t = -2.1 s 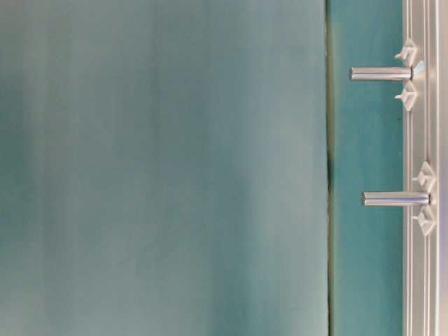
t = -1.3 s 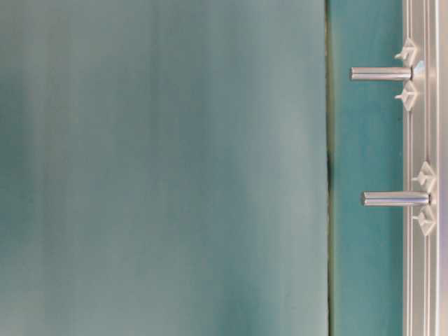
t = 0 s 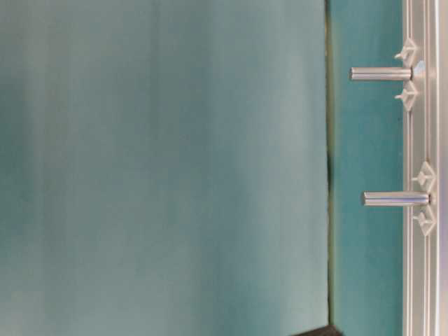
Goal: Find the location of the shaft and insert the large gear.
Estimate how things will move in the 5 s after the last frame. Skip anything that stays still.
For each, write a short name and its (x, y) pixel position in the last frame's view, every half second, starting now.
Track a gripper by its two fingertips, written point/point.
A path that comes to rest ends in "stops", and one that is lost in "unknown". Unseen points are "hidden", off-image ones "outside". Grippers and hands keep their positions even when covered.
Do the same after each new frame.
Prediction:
robot's left gripper: outside (372, 285)/(373, 287) (430, 264)/(432, 265) outside outside outside outside outside outside outside outside

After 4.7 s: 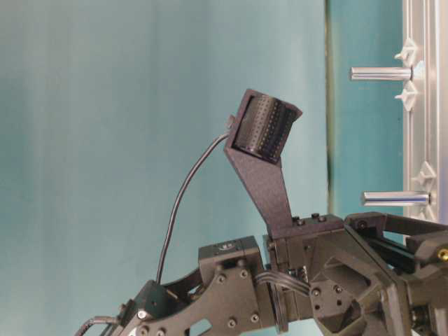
large blue gear: hidden hidden hidden hidden (433, 199) (387, 158) (339, 122) (305, 98) (292, 81) (311, 61) (335, 63)
robot's left gripper: outside outside outside outside (387, 168)/(434, 174) (328, 136)/(361, 138) (291, 104)/(315, 104) (258, 84)/(277, 80) (261, 66)/(280, 60) (281, 57)/(302, 48) (297, 56)/(320, 46)

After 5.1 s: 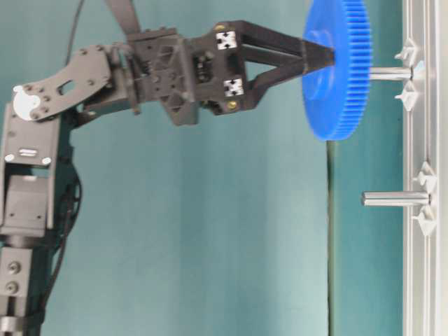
large blue gear: (337, 62) (347, 60) (353, 64) (350, 72) (350, 74) (350, 74) (351, 73) (350, 71) (353, 71) (398, 72) (398, 72)
robot's left gripper: (301, 56)/(324, 46) (320, 60)/(347, 50) (320, 73)/(346, 64) (320, 84)/(345, 76) (320, 92)/(345, 85) (321, 89)/(347, 84) (316, 83)/(341, 76) (315, 82)/(341, 75) (313, 80)/(343, 71) (305, 72)/(334, 62) (303, 72)/(331, 61)

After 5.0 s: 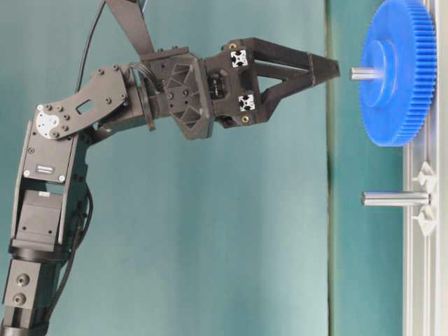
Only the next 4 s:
robot's left gripper: (304, 72)/(332, 61) (303, 72)/(331, 61) (292, 71)/(317, 60) (277, 66)/(299, 50) (260, 55)/(279, 38) (260, 55)/(280, 39) (260, 57)/(279, 41) (249, 65)/(265, 49) (233, 68)/(247, 51)

